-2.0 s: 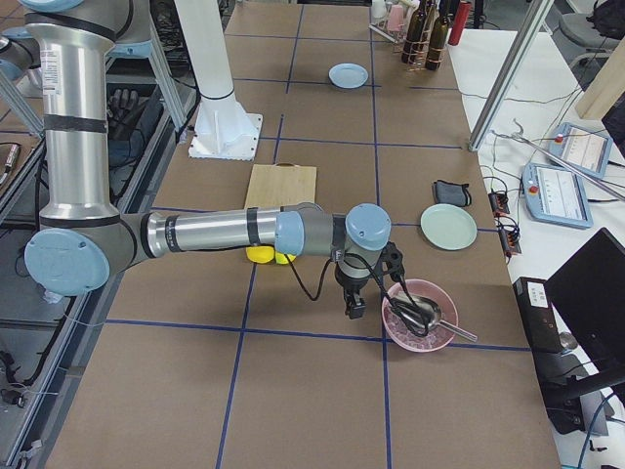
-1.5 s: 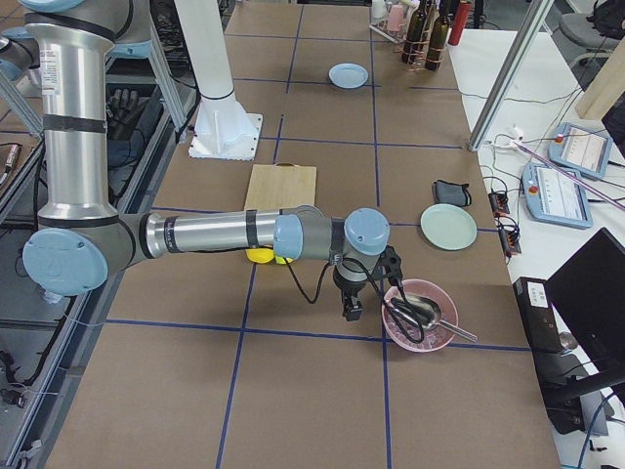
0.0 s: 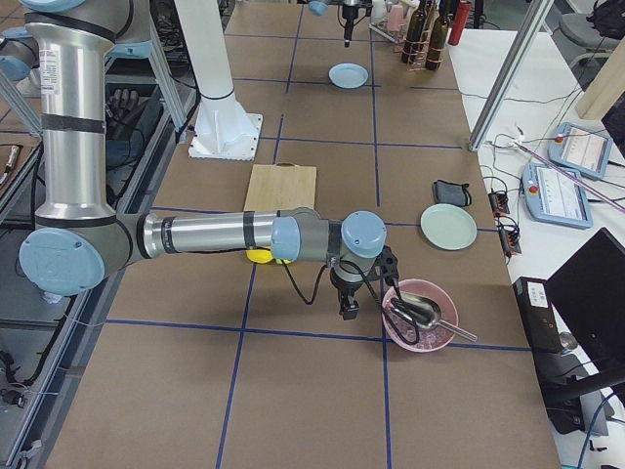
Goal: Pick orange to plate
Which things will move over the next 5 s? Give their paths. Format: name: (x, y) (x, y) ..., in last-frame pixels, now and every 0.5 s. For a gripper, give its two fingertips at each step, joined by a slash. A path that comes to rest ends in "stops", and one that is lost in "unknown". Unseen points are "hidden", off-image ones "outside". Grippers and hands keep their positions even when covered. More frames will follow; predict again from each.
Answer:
light blue plate: (348, 75) (348, 75) (348, 75) (347, 81) (346, 96) (345, 111) (344, 124) (343, 136) stops
robot's left gripper: (349, 40)/(346, 47) (351, 55)/(349, 62) (351, 60)/(350, 67) (349, 64)/(348, 70) (350, 68)/(350, 69) (351, 87)/(352, 87) (336, 120)/(336, 120) (337, 125)/(337, 126) (338, 123)/(339, 125) (337, 118)/(340, 121) (336, 117)/(340, 120)
robot's right gripper: (336, 279)/(343, 312) (335, 279)/(342, 312) (335, 279)/(342, 311) (335, 278)/(342, 311) (335, 277)/(343, 310) (336, 276)/(344, 308) (337, 273)/(346, 305) (337, 270)/(346, 302) (338, 246)/(349, 275) (347, 214)/(354, 239) (352, 202)/(355, 224)

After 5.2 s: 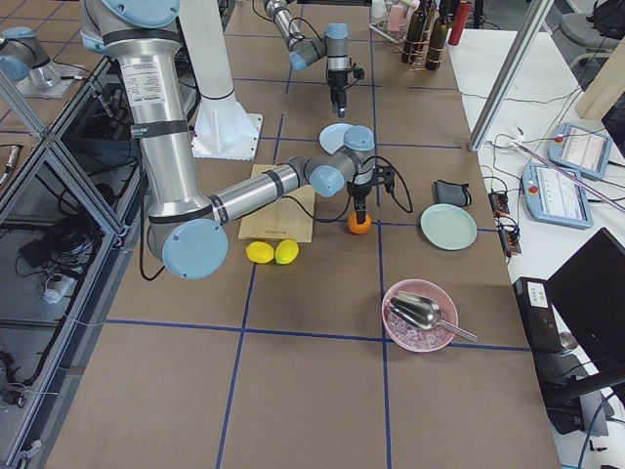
orange: (359, 223) (359, 223) (359, 223) (360, 216) (353, 181) (345, 147) (341, 137) stops
robot's left gripper: (335, 114)/(340, 119) (335, 114)/(340, 119) (336, 114)/(341, 118) (336, 112)/(341, 117) (347, 84)/(351, 84) (353, 62)/(355, 63) (352, 63)/(354, 64) (352, 64)/(354, 65) (352, 64)/(354, 65) (353, 63)/(354, 65) (359, 43)/(354, 49)
robot's right gripper: (357, 202)/(360, 223) (361, 207)/(363, 228) (357, 211)/(359, 232) (359, 211)/(361, 228) (362, 171)/(361, 187) (347, 135)/(344, 151) (341, 131)/(339, 146) (343, 133)/(341, 147) (345, 131)/(343, 147) (349, 122)/(346, 140) (357, 138)/(355, 161)

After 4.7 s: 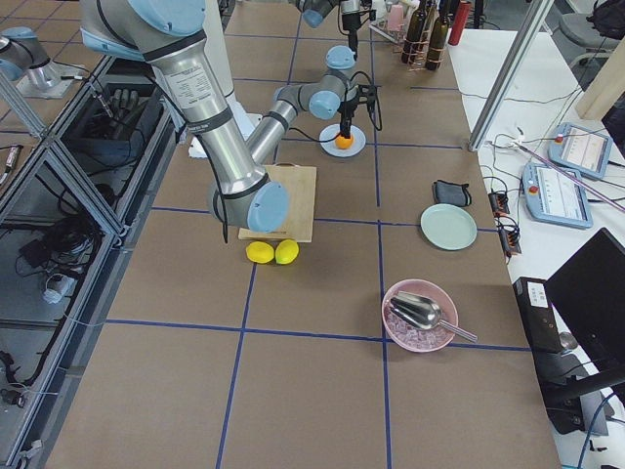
robot's left gripper: (355, 59)/(353, 62) (360, 34)/(354, 40) (365, 2)/(358, 11) outside outside outside outside outside outside stops
robot's right gripper: (351, 119)/(348, 139) (360, 155)/(360, 179) (364, 211)/(372, 238) (354, 267)/(366, 298) (347, 288)/(357, 322) (349, 289)/(358, 322) (348, 287)/(357, 321) (352, 292)/(356, 326) (352, 295)/(354, 329) (352, 290)/(353, 325) (352, 290)/(354, 324)

